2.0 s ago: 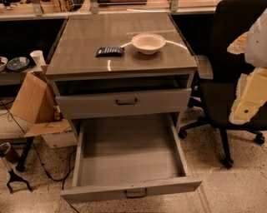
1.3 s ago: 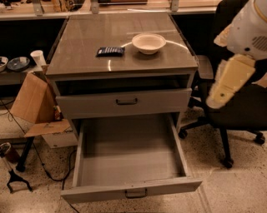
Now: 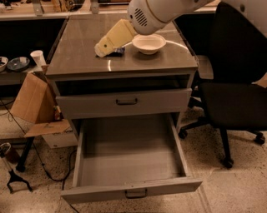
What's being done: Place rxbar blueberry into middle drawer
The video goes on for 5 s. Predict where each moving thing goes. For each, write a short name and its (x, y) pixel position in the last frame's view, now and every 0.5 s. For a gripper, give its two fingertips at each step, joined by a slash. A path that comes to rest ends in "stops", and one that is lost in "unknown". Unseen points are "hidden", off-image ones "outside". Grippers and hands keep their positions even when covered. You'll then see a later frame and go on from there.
robot gripper with yellow fingers: (99, 53)/(131, 18) (98, 54)/(130, 19) (88, 56)/(119, 26) (78, 57)/(109, 30) (76, 56)/(106, 32) (82, 56)/(110, 34) (87, 57)/(113, 37) (85, 56)/(110, 37) (85, 57)/(109, 39) (87, 57)/(110, 40) (91, 57)/(112, 41)

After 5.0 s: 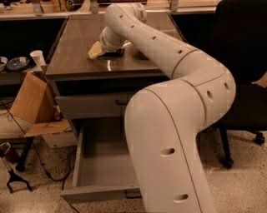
dark blue snack bar: (110, 52) (109, 52) (109, 53) (108, 52) (110, 55) (113, 61) (119, 72) (121, 103) (116, 122) (107, 135) (99, 148)
robot gripper with yellow fingers: (91, 57)/(112, 41) (98, 55)/(109, 45) (100, 55)/(106, 48) (99, 52)/(105, 47) (101, 55)/(106, 50) (104, 61)/(109, 55) (110, 73)/(115, 67) (113, 105)/(117, 99) (108, 125)/(112, 118) (99, 137)/(103, 131) (90, 150)/(94, 144)

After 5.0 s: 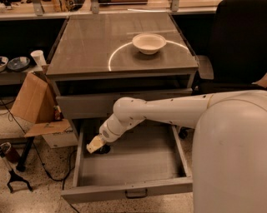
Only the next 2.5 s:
dark blue snack bar: (99, 148) (97, 150) (95, 152) (95, 154) (96, 154) (97, 154)
robot gripper with yellow fingers: (90, 150)/(94, 144) (88, 153)/(93, 147) (87, 156)/(92, 150) (86, 158)/(91, 152) (88, 158)/(93, 152) (89, 158)/(94, 151)

